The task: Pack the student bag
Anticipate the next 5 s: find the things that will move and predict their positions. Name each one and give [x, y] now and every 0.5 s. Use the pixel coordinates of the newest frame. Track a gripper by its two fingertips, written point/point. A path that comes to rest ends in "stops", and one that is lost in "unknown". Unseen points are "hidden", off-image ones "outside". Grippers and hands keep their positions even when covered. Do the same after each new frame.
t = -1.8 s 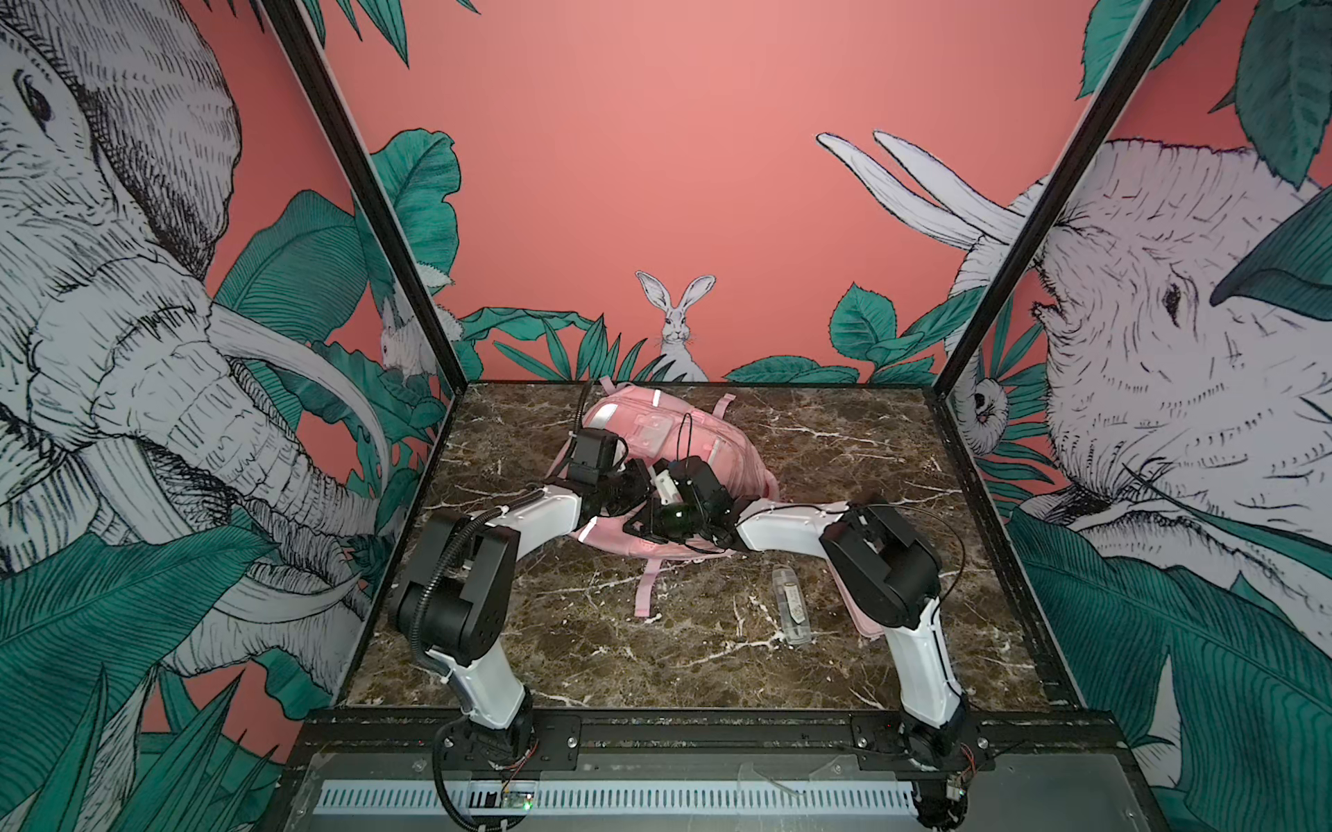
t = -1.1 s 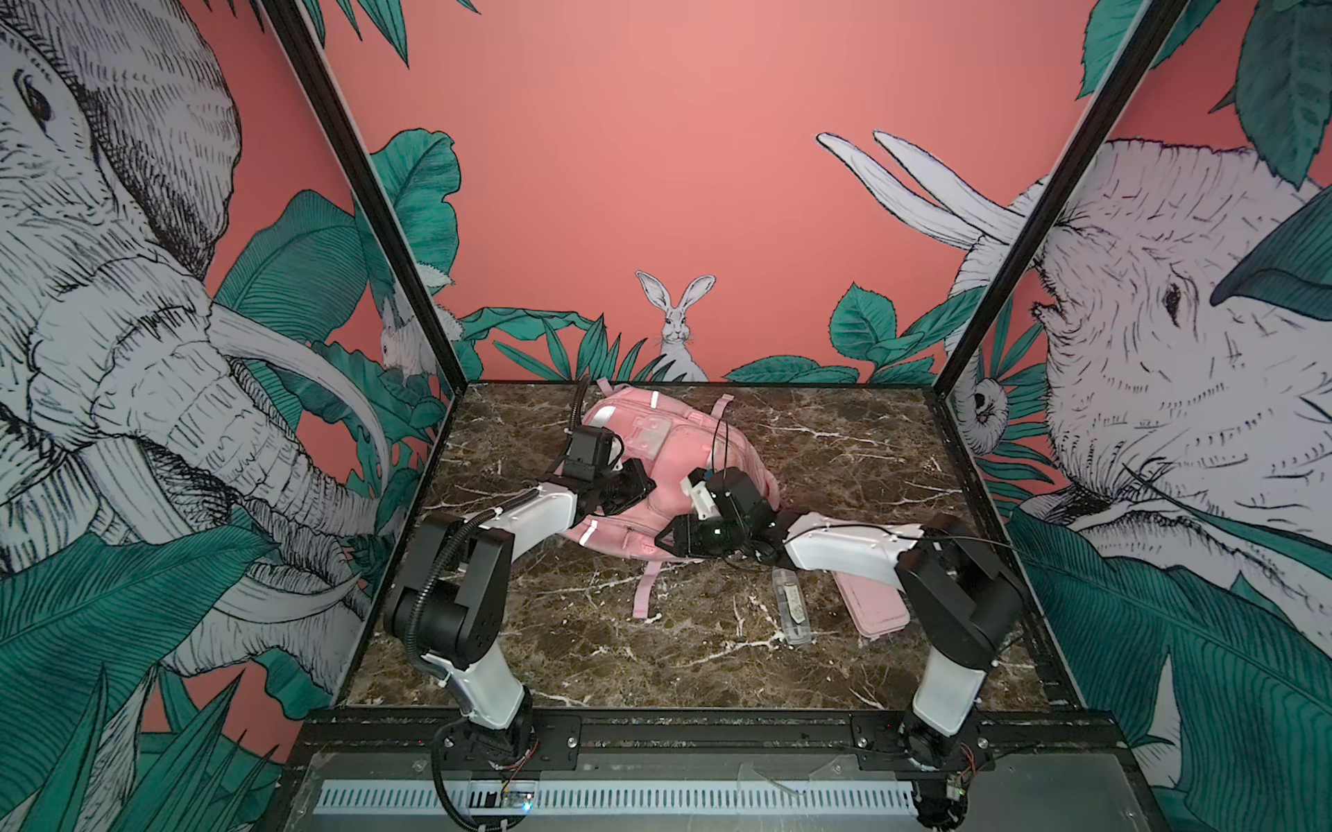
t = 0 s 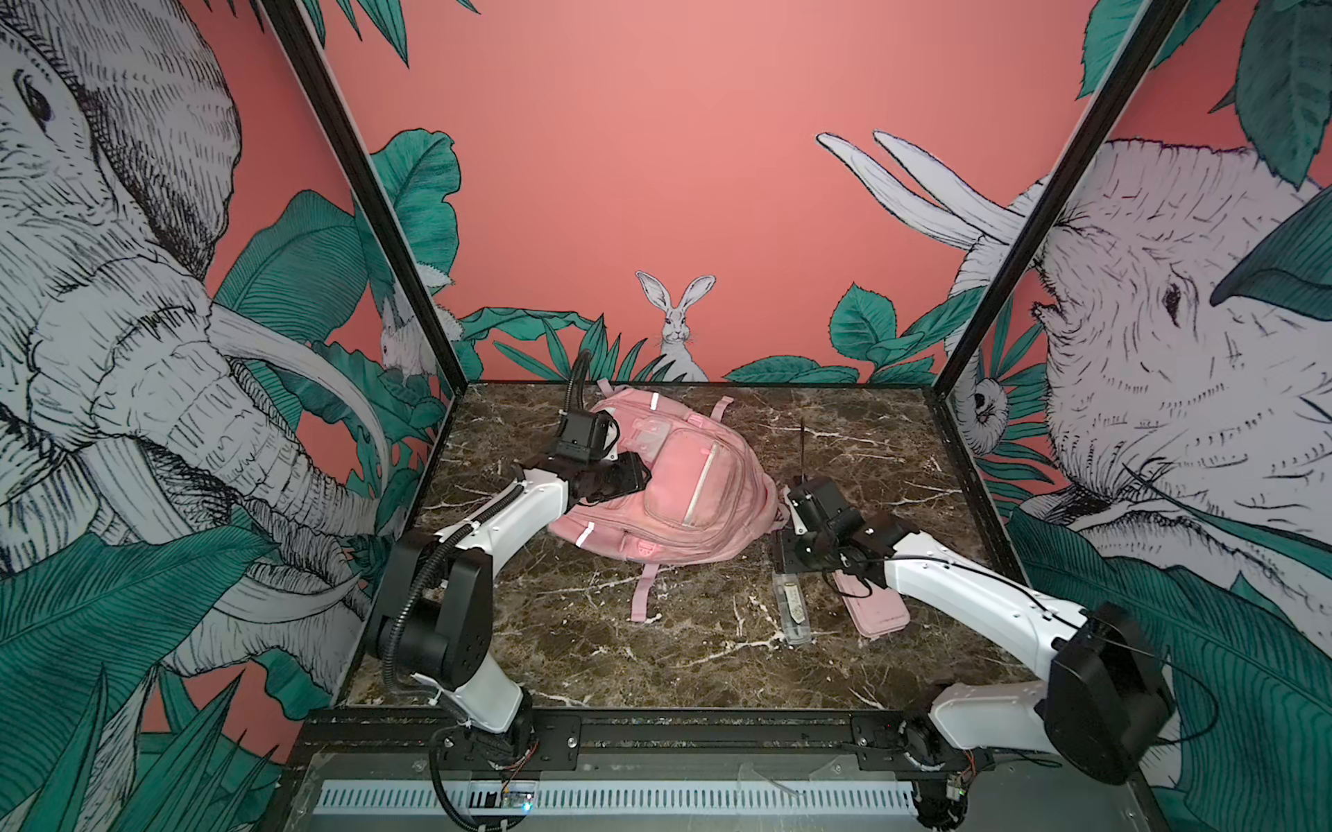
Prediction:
pink pencil case: [862, 578] [862, 578] [862, 578] [854, 576] [846, 576] [842, 576] [840, 574] stops
robot's left gripper: [632, 480]/[652, 474] [672, 472]/[695, 472] [690, 486]/[713, 488] [761, 527]/[783, 533] [802, 550]/[823, 554] [806, 557]/[826, 559] [807, 563]/[826, 564] [811, 565]/[828, 565] [817, 568]/[833, 567] stops
robot's right gripper: [770, 551]/[801, 549] [833, 547]/[873, 557] [859, 561]/[903, 579] [837, 564]/[878, 584] [832, 573]/[870, 598] [832, 562]/[866, 591] [836, 552]/[865, 582] [838, 549]/[864, 579] [839, 543]/[861, 573] stops

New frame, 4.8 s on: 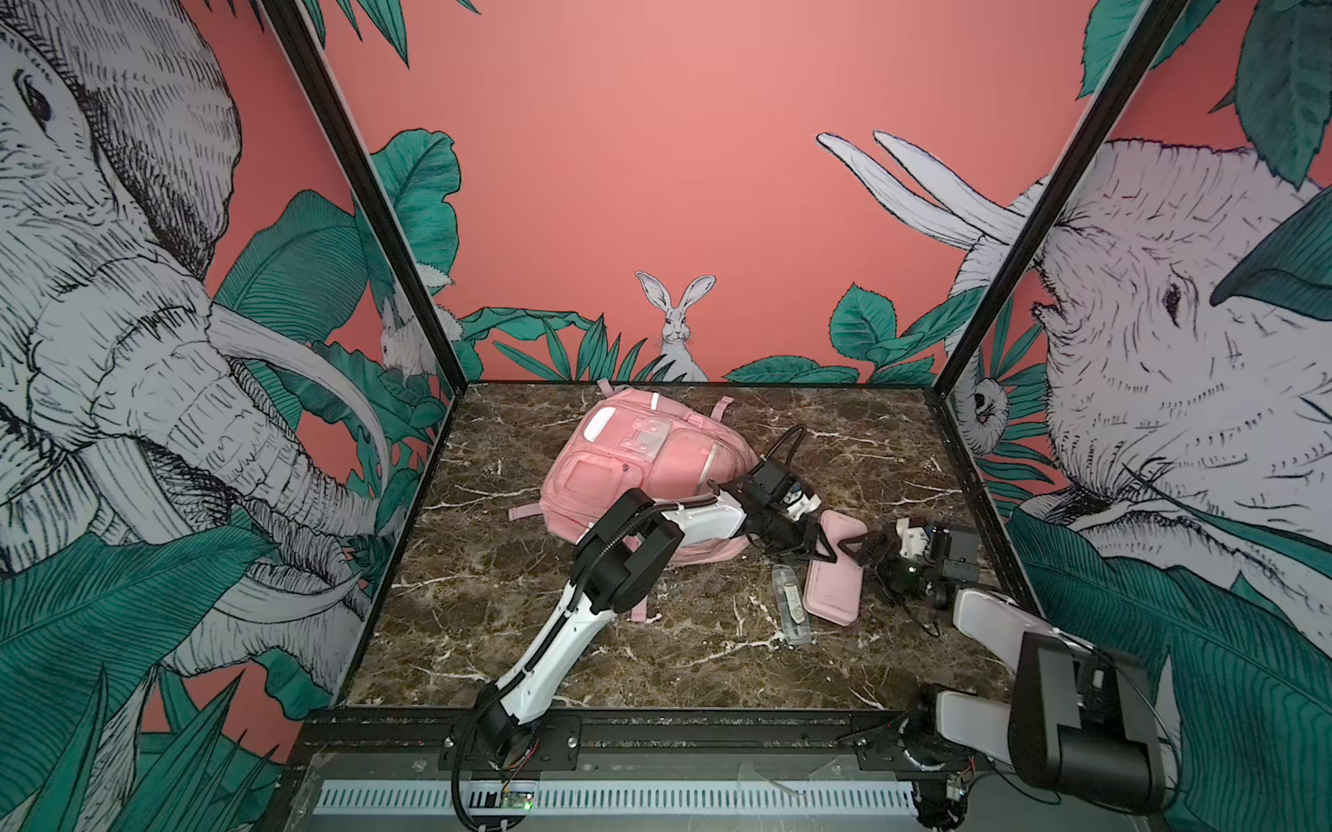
pink pencil case: [835, 566] [837, 562] [840, 558] [845, 553] [851, 547] [846, 525] [845, 520] [845, 518] [845, 512] stops
robot's left gripper: [823, 564]/[839, 561] [827, 560]/[842, 556] [836, 555]/[845, 551] [838, 550]/[846, 546] [846, 543]/[853, 537] [841, 522]/[847, 516] [838, 520]/[844, 514] [839, 518]/[844, 513] [840, 514]/[845, 508] stops
robot's right gripper: [839, 544]/[857, 572] [839, 541]/[856, 567] [839, 542]/[856, 569] [844, 541]/[862, 571] [863, 531]/[878, 561] [865, 517]/[875, 545] [862, 507]/[865, 533] [848, 499]/[850, 518] [850, 497]/[850, 511] stops

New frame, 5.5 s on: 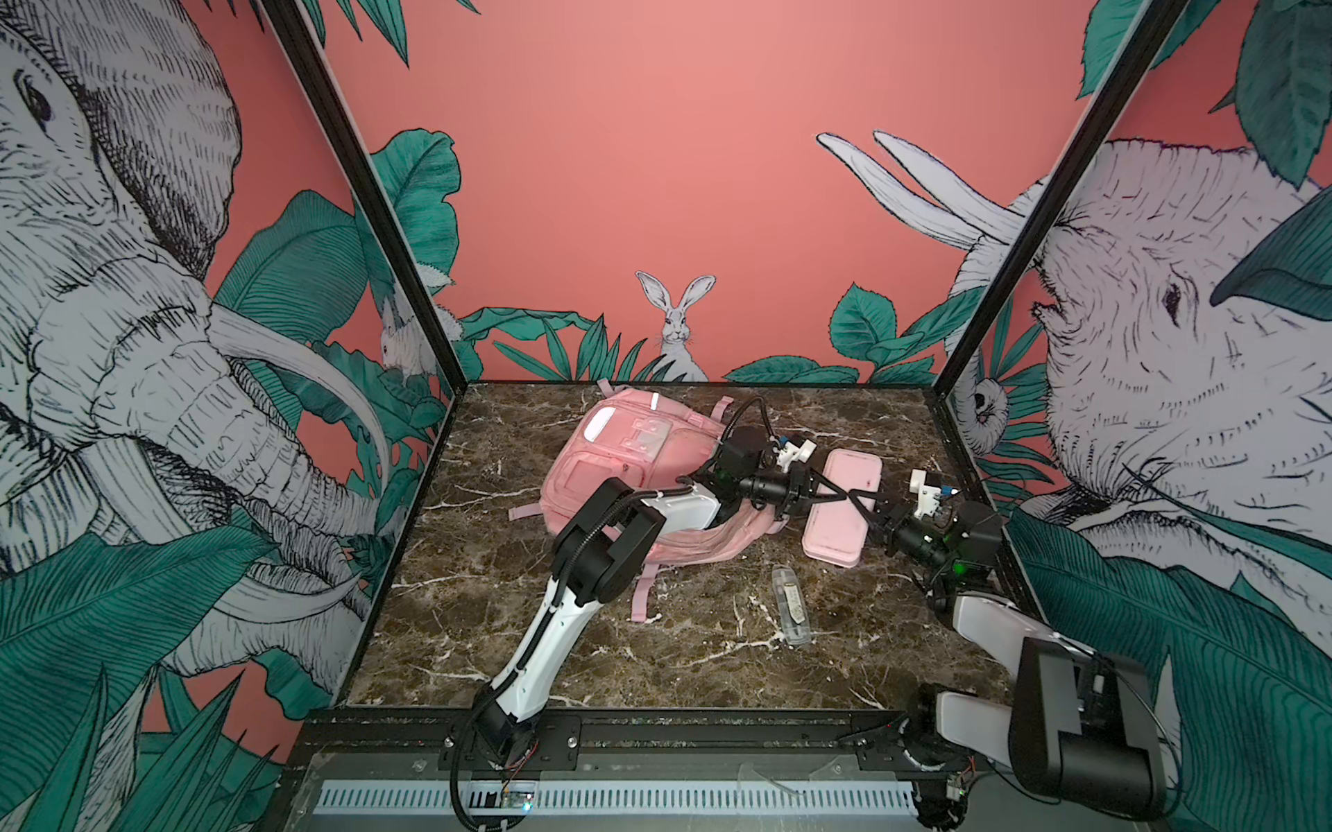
robot's left gripper: [838, 511]/[846, 500] [823, 508]/[834, 496] [788, 502]/[804, 491] [758, 495]/[776, 487] [731, 490]/[752, 485] [724, 486]/[746, 482] [721, 486]/[743, 483] [708, 490]/[732, 488] [725, 481]/[751, 488] [724, 492]/[742, 500] [733, 495]/[746, 502]

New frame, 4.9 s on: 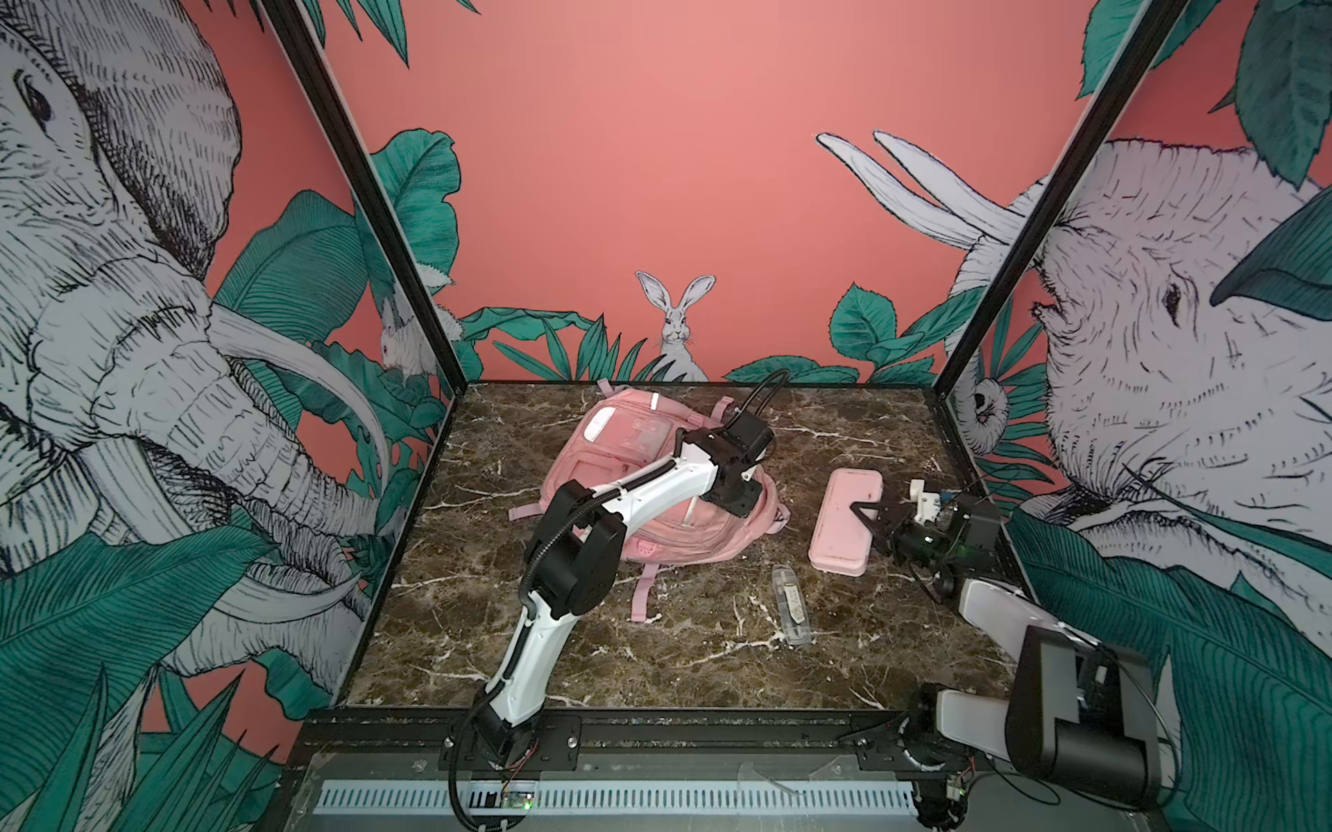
pink pencil case: [845, 522] [845, 522] [845, 522] [845, 522] [845, 522] [844, 522] [837, 521] [826, 518] [813, 509] [774, 487] hidden
robot's left gripper: [732, 496]/[745, 503] [733, 502]/[746, 510] [732, 503]/[747, 511] [737, 507]/[737, 507] [735, 506]/[735, 506] [736, 496]/[736, 496] [734, 469]/[734, 469] [733, 460]/[734, 460] [731, 456]/[732, 456] stops
robot's right gripper: [852, 506]/[855, 516] [852, 506]/[855, 515] [852, 506]/[855, 515] [852, 507]/[854, 516] [851, 507]/[854, 516] [850, 507]/[853, 516] [842, 506]/[844, 515] [830, 503]/[833, 511] [817, 497]/[820, 505] [782, 481]/[786, 489] [719, 451]/[722, 459]

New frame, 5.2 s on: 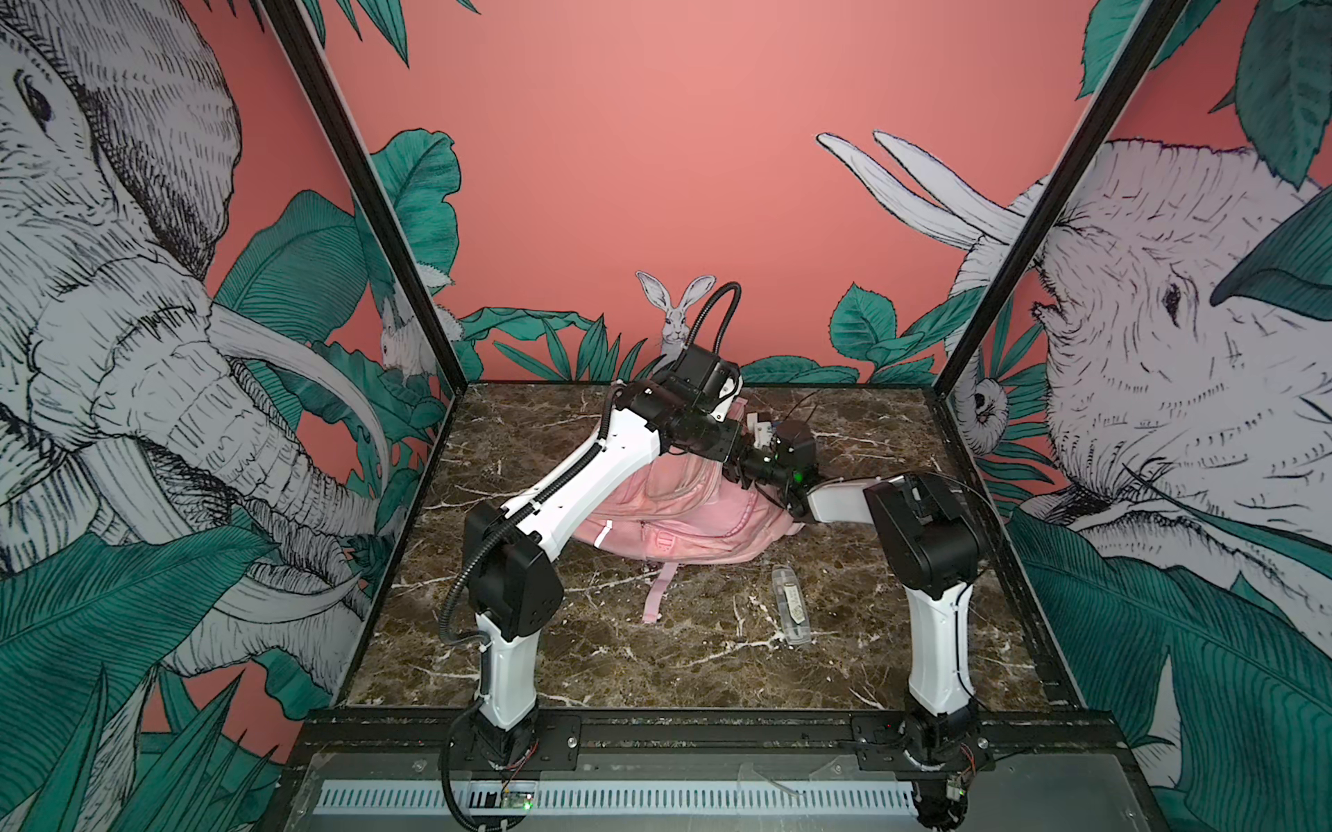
robot's left gripper: [730, 444]/[731, 444] [735, 442]/[735, 443] [735, 435]/[735, 435] [732, 434]/[733, 435] [730, 433]/[731, 433] [732, 434]/[732, 434] [734, 436]/[734, 436] [738, 441]/[739, 441] [744, 453]/[745, 453] [751, 470]/[752, 470] [755, 481]/[761, 482]
robot's right gripper: [700, 445]/[703, 453] [659, 448]/[662, 456] [657, 451]/[668, 468] [670, 469]/[677, 476] [663, 460]/[669, 467] [664, 468]/[675, 481] [704, 487]/[720, 501] [741, 500]/[763, 512] [762, 513]/[789, 524] [773, 527]/[801, 537] [776, 536]/[806, 546]

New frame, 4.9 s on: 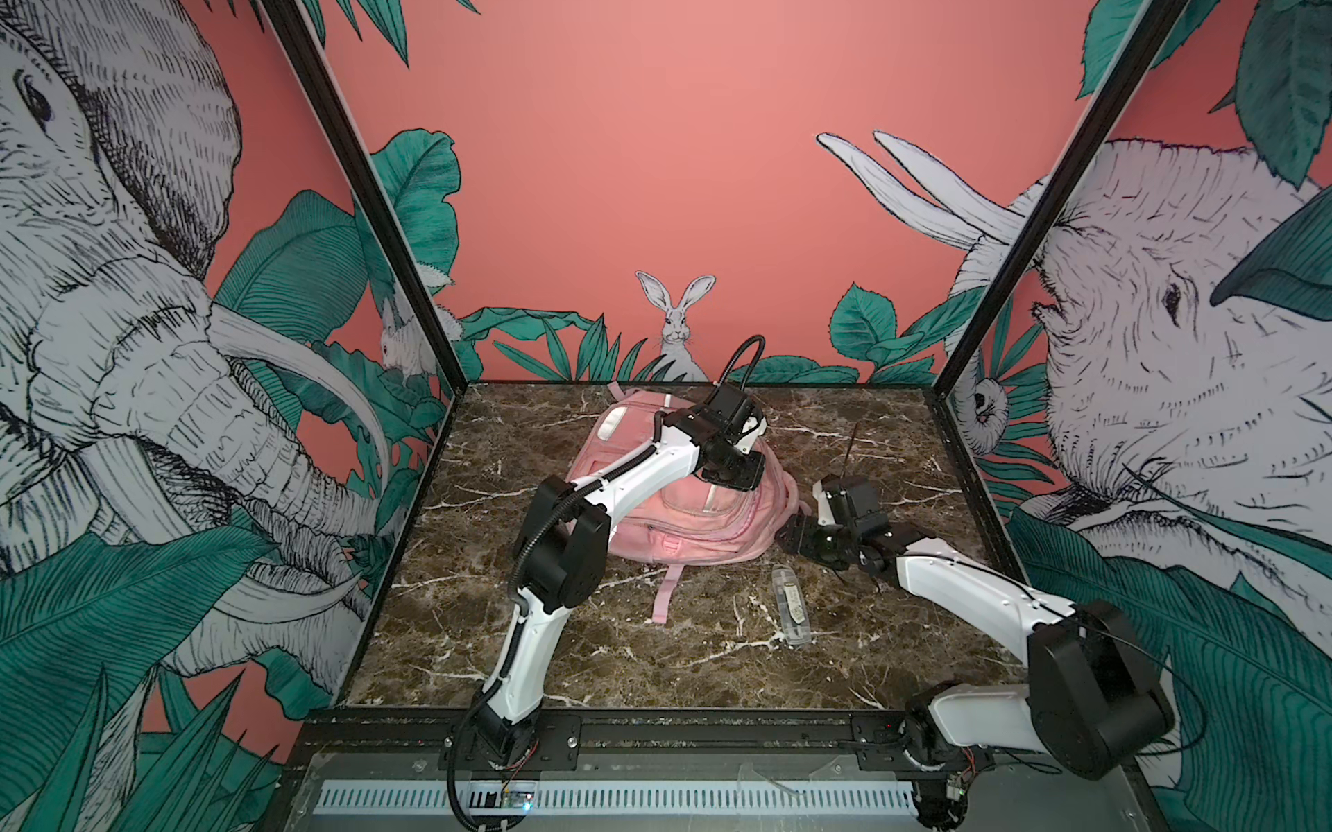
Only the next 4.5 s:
robot's left gripper: [756, 480]/[760, 481] [742, 479]/[762, 484] [691, 449]/[721, 452] [619, 477]/[649, 473] [618, 479]/[647, 474] [621, 481]/[649, 475] [635, 488]/[663, 482] [642, 494]/[670, 489] stops
robot's right gripper: [776, 536]/[806, 546] [779, 538]/[810, 548] [783, 544]/[815, 554] [784, 546]/[816, 555] [787, 552]/[820, 560] [784, 559]/[816, 567] [720, 547]/[745, 547] [695, 549]/[719, 547] [690, 547]/[714, 544] [685, 545]/[708, 543]

